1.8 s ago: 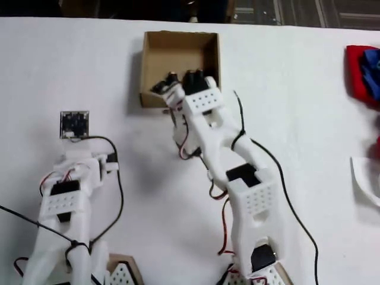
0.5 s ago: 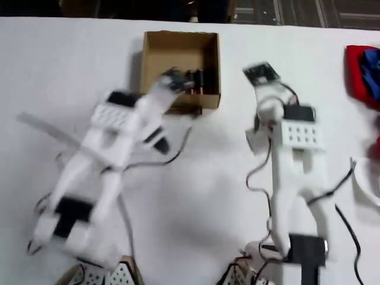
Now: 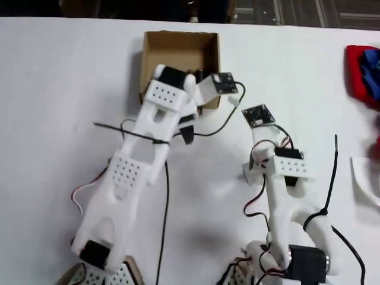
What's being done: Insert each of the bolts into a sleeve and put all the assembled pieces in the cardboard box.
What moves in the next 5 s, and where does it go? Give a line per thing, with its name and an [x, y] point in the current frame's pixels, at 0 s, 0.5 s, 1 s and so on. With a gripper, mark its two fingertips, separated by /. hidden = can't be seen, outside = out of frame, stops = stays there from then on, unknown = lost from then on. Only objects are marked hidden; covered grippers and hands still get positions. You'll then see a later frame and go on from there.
copper bolt: [183, 111] [183, 111] [183, 111] [184, 113] hidden hidden [185, 116] [185, 116] hidden hidden [161, 143]
left gripper: [189, 144]/[181, 110] [183, 124]/[181, 108] [184, 119]/[182, 108] [186, 120]/[186, 109] [193, 122]/[193, 112] [190, 122]/[189, 112] [187, 122]/[186, 112] [185, 122]/[181, 112] [178, 125]/[171, 117] [173, 134]/[165, 127] [168, 142]/[160, 136]

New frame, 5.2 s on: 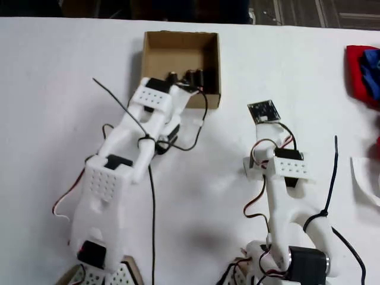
copper bolt: [161, 143] [161, 143] [161, 143] hidden [157, 118] [157, 99] [179, 91] [194, 86] [197, 85] [196, 84] [202, 89]
black sleeve: hidden hidden hidden hidden [256, 159] [221, 136] [211, 127] [207, 123] stops
left gripper: [166, 146]/[157, 140] [166, 145]/[157, 140] [166, 145]/[157, 140] [170, 123]/[161, 118] [164, 108]/[156, 105] [163, 93]/[154, 90] [185, 84]/[175, 82] [200, 80]/[190, 77] [203, 80]/[193, 77] [202, 78]/[192, 76] [207, 83]/[197, 80]
right gripper: [250, 165]/[261, 162] [250, 165]/[261, 162] [250, 165]/[261, 162] [250, 165]/[261, 162] [249, 163]/[261, 160] [214, 137]/[227, 132] [204, 130]/[217, 125] [200, 127]/[213, 122] stops

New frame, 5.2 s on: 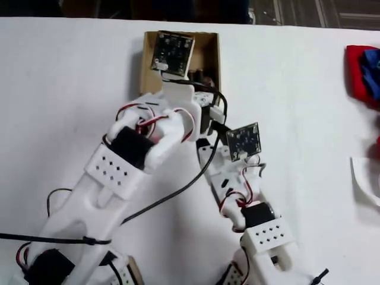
copper bolt: [205, 93] [203, 98] [206, 109] [209, 102] [210, 84] [203, 73] [186, 74] [169, 74] [159, 75] [158, 77] [157, 79]
black sleeve: [207, 123] [206, 124] [207, 124] [209, 111] [210, 88] [204, 75] [186, 74] [169, 73] [158, 74] [157, 75] [156, 77]
left gripper: [211, 87]/[201, 84] [209, 93]/[200, 89] [212, 107]/[201, 101] [183, 123]/[170, 119] [133, 141]/[116, 142] [103, 155]/[84, 158] [105, 161]/[85, 164] [106, 168]/[87, 171] stops
right gripper: [200, 127]/[213, 122] [199, 128]/[212, 122] [200, 128]/[213, 123] [202, 115]/[215, 110] [203, 93]/[216, 89] [197, 80]/[210, 76] [180, 79]/[193, 75] [163, 78]/[176, 75] [152, 79]/[166, 75] [150, 80]/[168, 76] [153, 81]/[174, 76]

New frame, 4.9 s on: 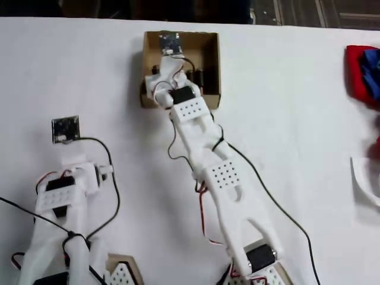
left gripper: [107, 172]/[88, 175] [103, 159]/[83, 161] [99, 145]/[79, 148] [99, 154]/[78, 157] [106, 173]/[85, 175] [117, 185]/[99, 183] [125, 194]/[103, 195] [131, 194]/[106, 193] [113, 145]/[85, 142] [122, 135]/[84, 139] [133, 160]/[95, 163]
right gripper: [148, 82]/[170, 77] [172, 77]/[192, 73] [195, 72]/[214, 69] [225, 95]/[242, 95] [242, 141]/[258, 143] [234, 193]/[249, 192] [236, 198]/[250, 196] stops

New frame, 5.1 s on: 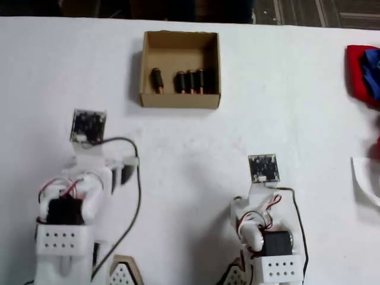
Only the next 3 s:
left gripper: [134, 166]/[97, 168] [137, 185]/[103, 186] [137, 191]/[105, 190] [136, 196]/[104, 194] stops

